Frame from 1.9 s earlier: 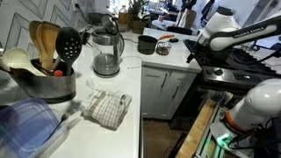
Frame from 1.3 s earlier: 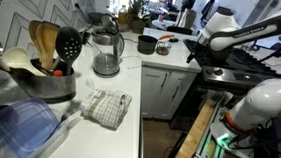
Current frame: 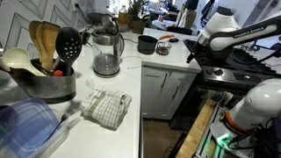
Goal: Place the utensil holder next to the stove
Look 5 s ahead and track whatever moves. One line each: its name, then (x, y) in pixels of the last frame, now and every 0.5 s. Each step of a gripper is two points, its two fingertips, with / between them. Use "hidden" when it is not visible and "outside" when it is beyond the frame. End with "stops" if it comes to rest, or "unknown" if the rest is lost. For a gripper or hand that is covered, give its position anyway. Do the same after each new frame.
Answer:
gripper: (194, 57)/(188, 63) (194, 57)/(187, 62) (182, 52)/(176, 57) (180, 59)/(172, 64) (180, 59)/(172, 64) (176, 65)/(167, 70) (161, 74)/(149, 76) (146, 64)/(132, 60) (146, 64)/(131, 60) (134, 60)/(118, 54) (116, 67)/(98, 64)

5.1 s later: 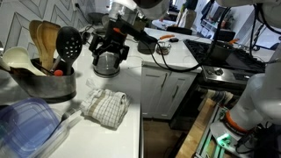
steel utensil holder with utensils: (46, 82) (46, 82) (46, 82) (46, 82) (46, 82) (46, 82) (46, 82) (47, 82) (50, 80) (55, 74) (59, 71)
gripper: (115, 68)/(96, 65) (111, 67)/(93, 66) (103, 65)/(86, 67) (92, 67)/(75, 69) (85, 63)/(67, 66) (79, 67)/(62, 72) (73, 69)/(66, 71) (72, 71)/(71, 72) (74, 70)/(72, 71) (76, 64)/(75, 64) (79, 58)/(78, 58)

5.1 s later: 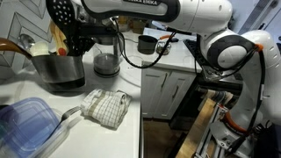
steel utensil holder with utensils: (60, 70) (65, 77) (65, 79) (65, 79) (65, 79) (65, 79) (65, 79) (65, 79) (68, 80) (75, 80) (84, 80)
gripper: (80, 59)/(79, 59) (89, 64)/(88, 64) (96, 61)/(95, 61) (103, 59)/(102, 60) (102, 57)/(99, 58) (98, 56)/(88, 62) (96, 60)/(86, 67) (93, 69)/(89, 72) (93, 70)/(92, 70) (99, 68)/(98, 69) (108, 68)/(107, 69)

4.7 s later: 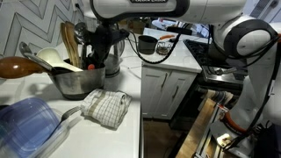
steel utensil holder with utensils: (78, 80) (88, 80) (95, 76) (103, 72) (107, 67) (111, 62) (115, 59) (117, 57) (120, 55) (121, 54) (119, 57)
glass electric kettle: (108, 50) (109, 49) (111, 47) (113, 45) (115, 42) (117, 40) (119, 38) (121, 36) (123, 35) stops
gripper: (102, 68)/(101, 69) (110, 68)/(110, 68) (115, 66)/(115, 66) (121, 63)/(120, 63) (123, 57)/(123, 57) (126, 54)/(126, 54) (129, 53)/(129, 53) (132, 52)/(132, 52) (135, 51)/(134, 52) (135, 52)/(135, 52) (132, 55)/(132, 55)

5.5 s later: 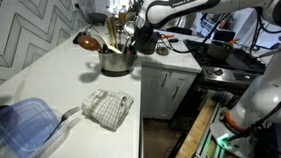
steel utensil holder with utensils: (117, 61) (119, 59) (122, 55) (125, 51) (128, 48) (131, 46) (132, 44) (134, 42) (136, 41) (135, 42) (134, 44)
glass electric kettle: (125, 34) (125, 34) (125, 34) (127, 33) (129, 31) (131, 30) (132, 30) stops
gripper: (131, 56)/(131, 56) (133, 54)/(132, 54) (136, 50)/(135, 51) (139, 46)/(139, 47) (141, 45)/(141, 45) (145, 44)/(144, 44) (145, 42)/(145, 42) (146, 40)/(146, 40) (148, 38)/(147, 38) (145, 40)/(144, 40) (146, 43)/(145, 43)

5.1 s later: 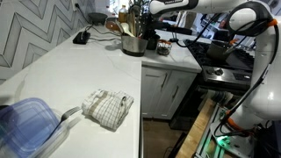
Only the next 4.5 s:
steel utensil holder with utensils: (134, 44) (141, 45) (147, 46) (151, 45) (154, 45) (157, 44) (162, 43) (164, 43) (161, 44) (159, 45)
small wire basket: (163, 48) (163, 48) (164, 48) (165, 48) (166, 48) (168, 48) (172, 47) (174, 46) stops
gripper: (147, 43)/(146, 43) (153, 43)/(153, 44) (159, 44)/(159, 44) (163, 44)/(163, 44) (165, 43)/(165, 43) (168, 43)/(168, 43) (174, 42)/(173, 42) (176, 42)/(176, 42) (173, 43)/(172, 43) (171, 44)/(171, 44)

